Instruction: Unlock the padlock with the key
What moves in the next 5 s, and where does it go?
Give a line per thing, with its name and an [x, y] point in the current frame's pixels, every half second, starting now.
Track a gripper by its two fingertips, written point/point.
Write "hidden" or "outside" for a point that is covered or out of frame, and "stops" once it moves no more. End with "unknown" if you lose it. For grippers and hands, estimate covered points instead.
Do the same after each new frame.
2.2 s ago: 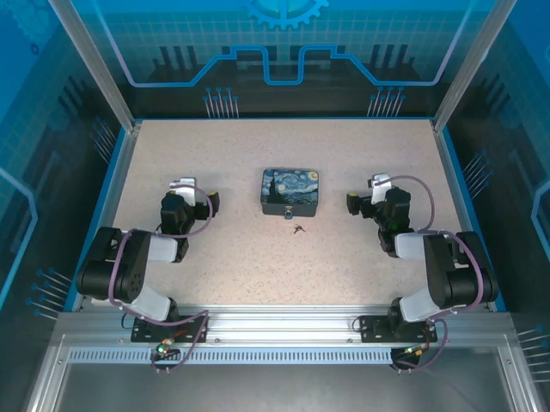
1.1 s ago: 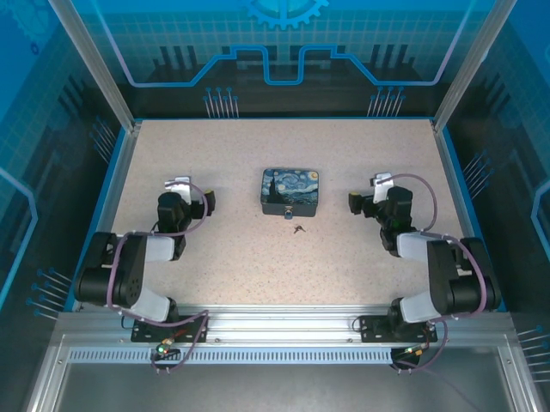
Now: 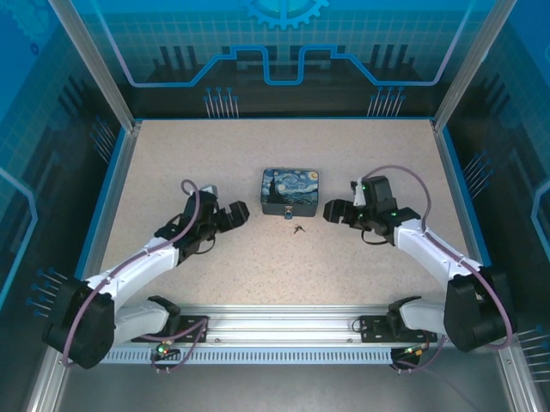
robot's left gripper: [218, 219]/[243, 209] [229, 228]/[254, 218] [233, 232]/[258, 223] [235, 233]/[259, 224] [235, 234]/[259, 224] [237, 234]/[261, 224] [238, 234]/[262, 224] [238, 234]/[262, 225] [241, 233]/[265, 224] [236, 232]/[261, 223] [232, 230]/[257, 221]
robot's right gripper: [327, 211]/[347, 216] [312, 228]/[329, 230] [293, 232]/[306, 228] [289, 231]/[303, 226] [287, 245]/[299, 239] [291, 230]/[302, 226] [296, 228]/[296, 227] [307, 254]/[320, 252] [303, 254]/[320, 252] [294, 259]/[310, 256] [284, 254]/[300, 252]

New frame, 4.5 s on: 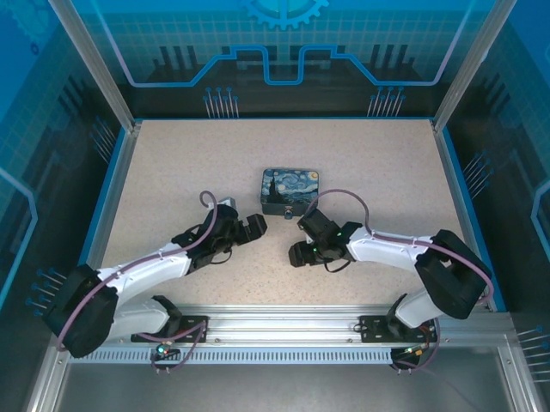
robot's right gripper: [294, 259]/[310, 256] [285, 254]/[300, 252] [288, 256]/[303, 254] [302, 256]/[318, 252] [307, 260]/[320, 253] [304, 255]/[314, 249] [305, 257]/[315, 251] [310, 252]/[310, 252] [312, 248]/[312, 248] [316, 262]/[316, 262] [314, 260]/[325, 257]

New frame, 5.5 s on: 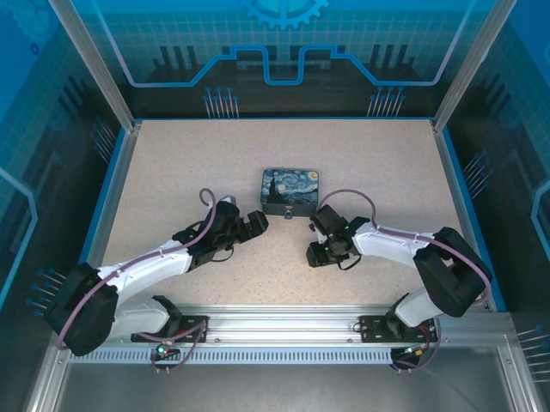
small metal keys on ring: hidden hidden hidden [312, 263] [312, 264] [312, 265] [311, 260] [304, 238] [300, 233] stops
robot's left gripper: [238, 232]/[263, 221] [239, 231]/[263, 221] [239, 232]/[263, 221] [240, 230]/[264, 220] [241, 228]/[265, 217] [240, 227]/[264, 216] [240, 226]/[263, 215] [246, 229]/[269, 219] [265, 228]/[283, 212] [284, 225]/[295, 212] [295, 223]/[303, 215]
robot's right gripper: [312, 261]/[322, 258] [314, 258]/[314, 258] [308, 257]/[317, 254] [312, 255]/[325, 255] [308, 260]/[321, 262] [310, 261]/[317, 261] [312, 259]/[313, 259] [306, 235]/[307, 235] [302, 230]/[302, 230] stops

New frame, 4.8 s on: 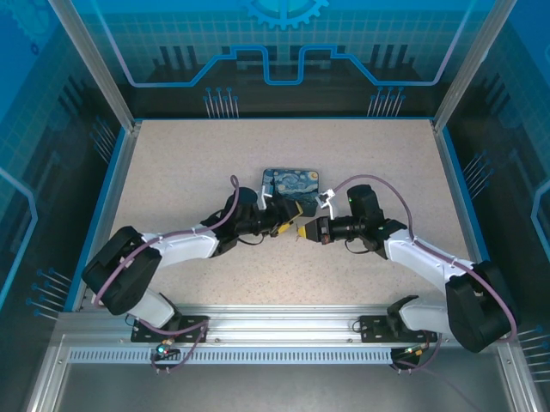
small metal keys on ring: [297, 233] [297, 233] [298, 233] [297, 228] [288, 204] [280, 182] [276, 176] stops
robot's left gripper: [292, 221]/[302, 212] [297, 223]/[302, 218] [300, 224]/[303, 221] [299, 225]/[299, 225] [286, 192]/[286, 192] [276, 171]/[276, 171] [269, 165]/[269, 165] stops
robot's right gripper: [300, 231]/[300, 231] [300, 232]/[300, 232] [301, 232]/[301, 232] [304, 229]/[313, 228] [315, 200]/[333, 207] [296, 173]/[303, 182] [277, 169]/[280, 176] [277, 169]/[278, 173] [277, 172]/[278, 174] stops

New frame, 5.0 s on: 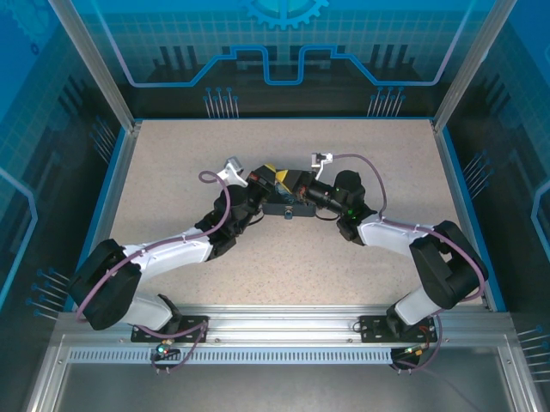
small metal keys on ring: [277, 178] [278, 181] [278, 181] [290, 184] [301, 195] [293, 199] [288, 194] [284, 193] [280, 186] [275, 178] [271, 171]
robot's left gripper: [271, 167]/[271, 167] [272, 173]/[272, 173] [271, 176]/[272, 174] [247, 171]/[264, 154] [263, 198]/[282, 182] [275, 197]/[287, 178] [283, 197]/[290, 186] [285, 193]/[287, 190] [282, 186]/[282, 186] [270, 166]/[271, 166] [265, 158]/[265, 158]
robot's right gripper: [278, 175]/[278, 175] [279, 179]/[279, 179] [279, 180]/[279, 180] [297, 183]/[297, 183] [305, 197]/[305, 197] [295, 201]/[295, 201] [290, 194]/[290, 194] [287, 193]/[287, 193] [297, 191]/[314, 184] [307, 171]/[315, 181] [285, 155]/[286, 166]

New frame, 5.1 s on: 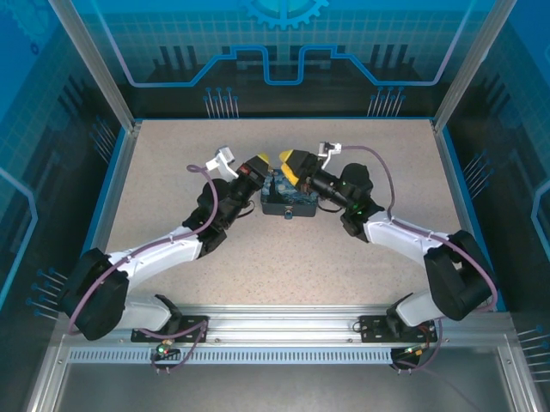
small metal keys on ring: [271, 170] [272, 167] [272, 168] [272, 167] [272, 167] [272, 167] [290, 177] [307, 187] [321, 186] [329, 168] [298, 134]
robot's left gripper: [265, 156]/[265, 156] [266, 154]/[266, 154] [267, 154]/[267, 154] [268, 153]/[268, 153] [268, 153]/[268, 152] [269, 153]/[269, 153] [258, 158]/[267, 148] [241, 183]/[263, 173] [250, 220]/[277, 218] [258, 225]/[284, 225] [253, 230]/[279, 231]
robot's right gripper: [282, 156]/[283, 166] [276, 160]/[276, 167] [273, 161]/[273, 165] [272, 162]/[272, 165] [271, 165]/[271, 166] [273, 166]/[273, 166] [286, 170]/[286, 170] [311, 185]/[311, 185] [335, 189]/[335, 189] [331, 167]/[331, 167] [299, 133]/[299, 133]

